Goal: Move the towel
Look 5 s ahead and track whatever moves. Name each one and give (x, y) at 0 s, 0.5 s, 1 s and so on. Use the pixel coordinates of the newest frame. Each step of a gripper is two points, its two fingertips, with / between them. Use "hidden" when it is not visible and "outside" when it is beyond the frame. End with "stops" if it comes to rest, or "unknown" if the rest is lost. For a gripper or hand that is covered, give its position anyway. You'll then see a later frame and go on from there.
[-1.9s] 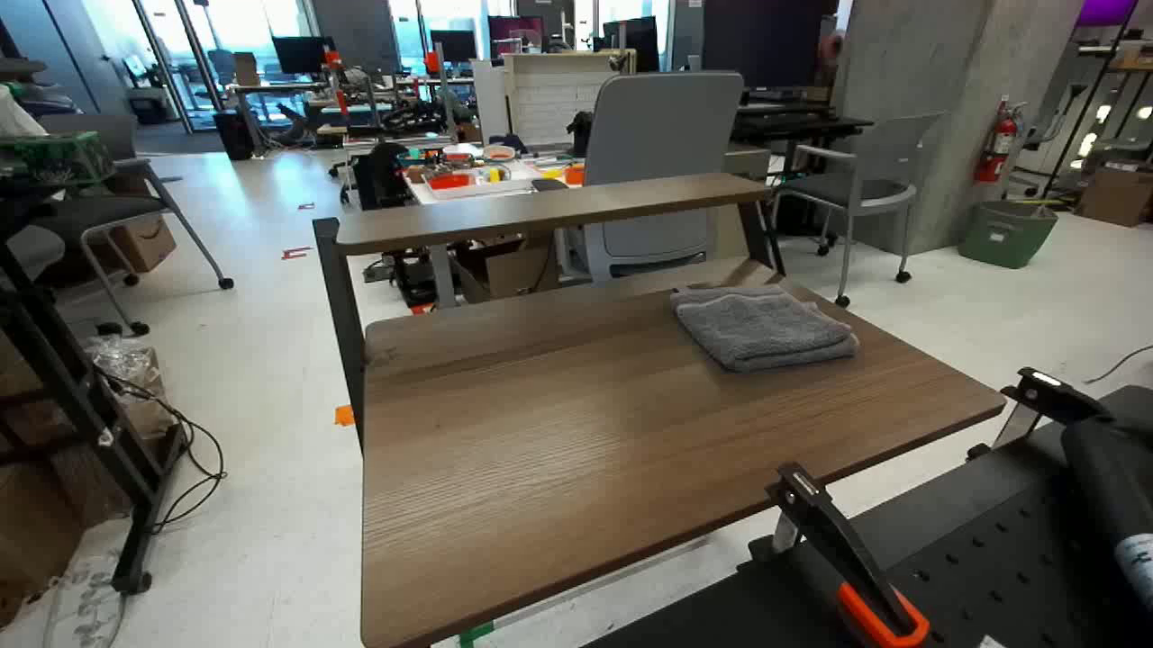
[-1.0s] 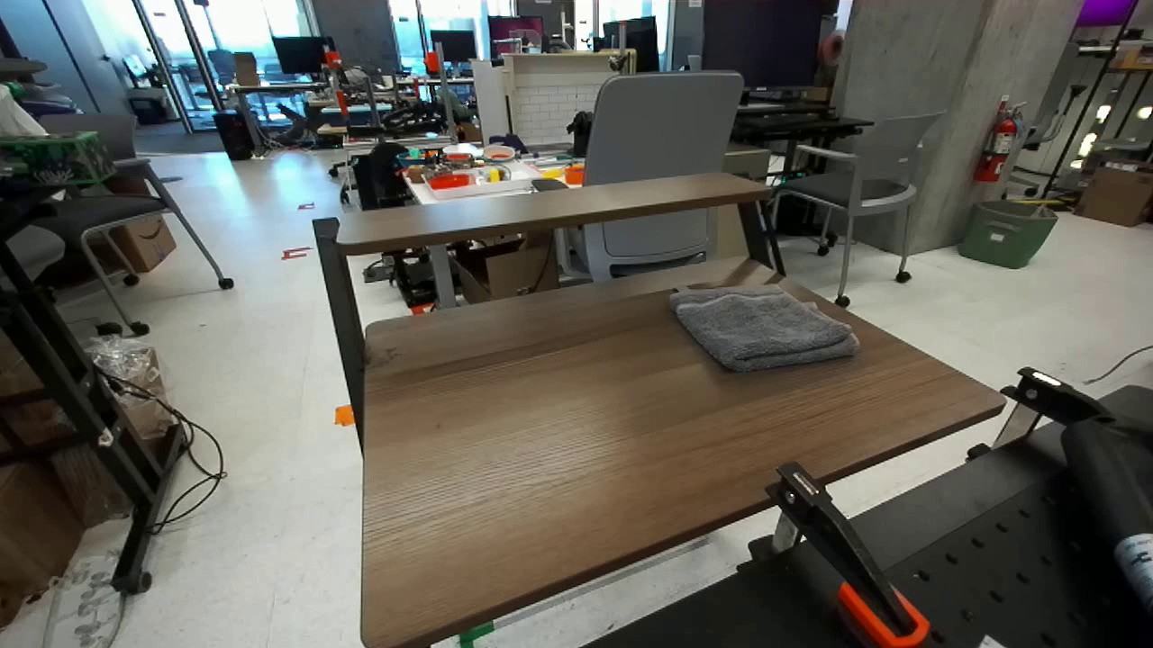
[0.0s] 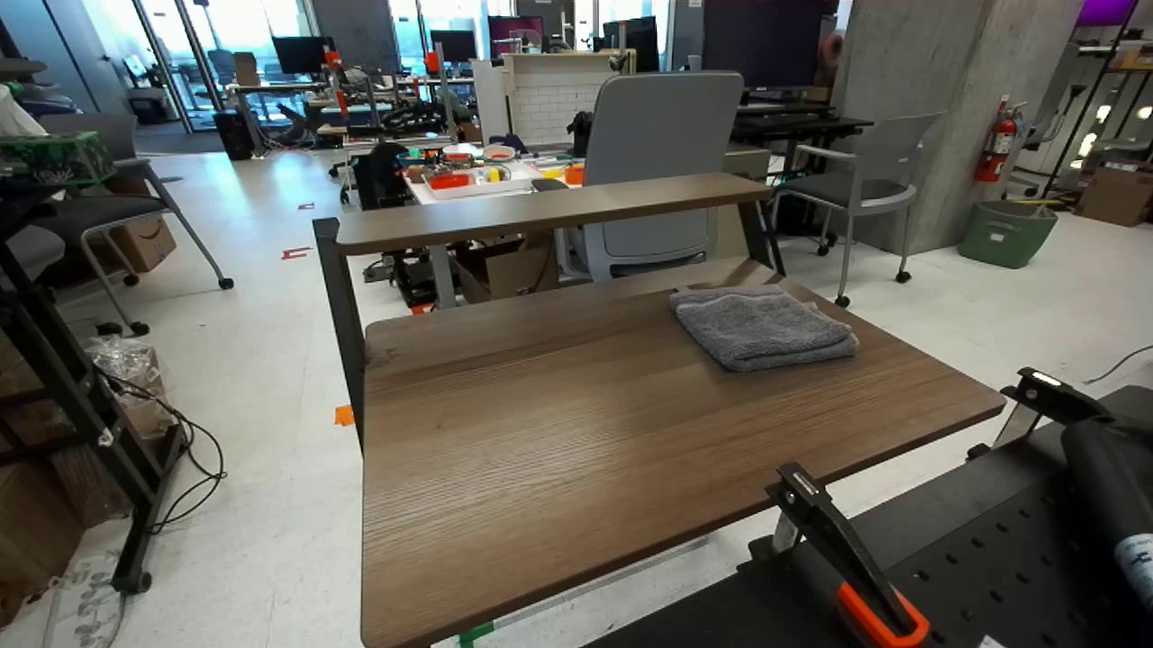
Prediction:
gripper: outside outside outside outside outside outside outside outside outside outside (938, 151)/(877, 140)

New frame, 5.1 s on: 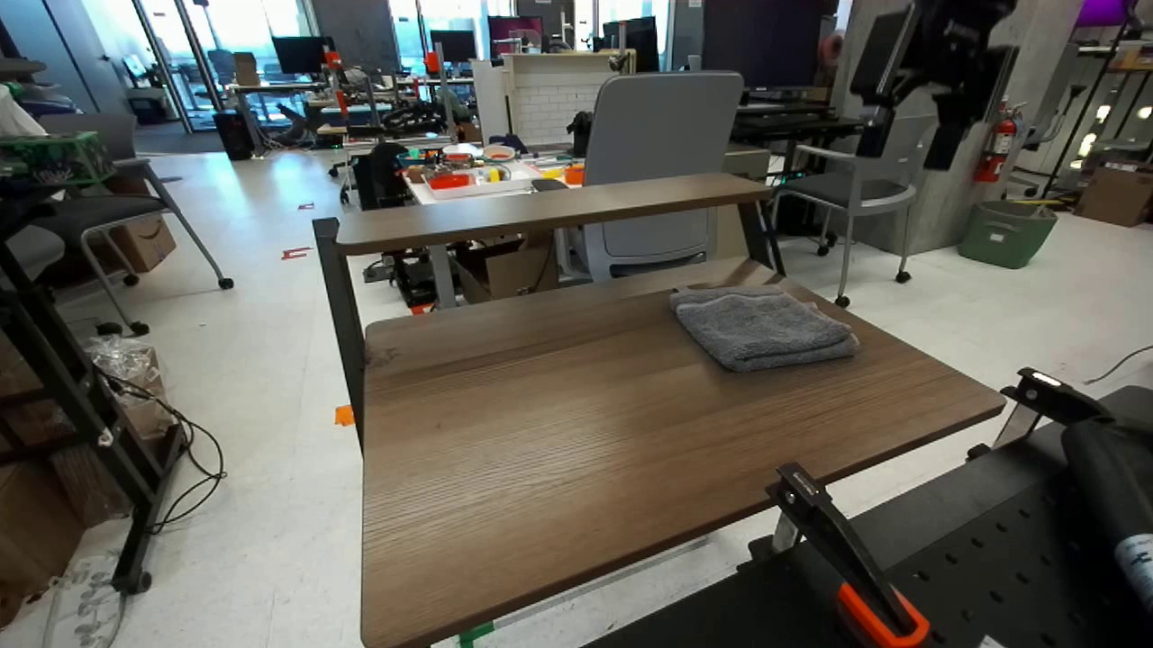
folded gray towel: (764, 328) (764, 328) (764, 328) (764, 328) (760, 328) (730, 332) (686, 340) (659, 344) stops
gripper: (935, 170)/(873, 160) (910, 261)/(846, 256) (865, 289)/(800, 287) (837, 307)/(773, 310) (804, 317)/(743, 324) (765, 320)/(707, 333) (720, 323)/(665, 342) (694, 322)/(640, 346) (693, 271)/(642, 295) (695, 282)/(644, 307) (694, 280)/(643, 306)

